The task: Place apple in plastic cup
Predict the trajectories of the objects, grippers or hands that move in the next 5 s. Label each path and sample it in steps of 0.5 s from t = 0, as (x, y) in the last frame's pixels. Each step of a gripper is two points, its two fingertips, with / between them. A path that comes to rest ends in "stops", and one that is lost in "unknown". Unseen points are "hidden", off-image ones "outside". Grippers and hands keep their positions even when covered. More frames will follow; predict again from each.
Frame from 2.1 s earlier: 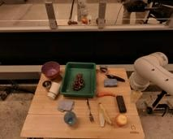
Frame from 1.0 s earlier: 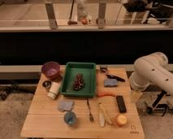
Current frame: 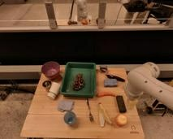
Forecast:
robot's right gripper: (130, 108)/(122, 88) (128, 111)/(119, 92) (126, 115)/(116, 96) (125, 117)/(114, 98) (124, 118)/(113, 100) (123, 119)/(111, 101) (123, 120)/(111, 102) (123, 120)/(110, 103) (123, 120)/(110, 104) (124, 121)/(110, 105) (125, 120)/(111, 104)

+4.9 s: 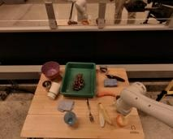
red-yellow apple: (122, 121) (121, 122) (123, 120) (122, 121) (122, 121) (121, 121) (121, 121) (119, 121) (114, 120) (110, 120) (106, 119)
robot's right gripper: (124, 120)/(110, 104) (130, 120)/(115, 104) (129, 122)/(114, 105) (131, 124)/(116, 108) (132, 126)/(116, 109) (130, 126)/(115, 110) (130, 126)/(114, 110) (125, 122)/(117, 114) (122, 119)/(120, 117) (122, 118)/(116, 113) (117, 114)/(114, 111)

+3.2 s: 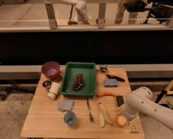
red-yellow apple: (121, 121) (117, 120) (113, 120) (109, 120) (105, 119) (100, 119) (96, 118) (92, 118) (88, 117) (84, 117) (81, 117)
robot's right gripper: (128, 125)/(115, 111) (124, 121)/(119, 115) (122, 119)/(118, 115) (121, 117)/(116, 113) (117, 113)/(114, 111) (112, 112)/(108, 109) (109, 110)/(105, 107) (101, 108)/(99, 107) (93, 110)/(91, 109) (84, 113)/(82, 112) (81, 114)/(79, 113)

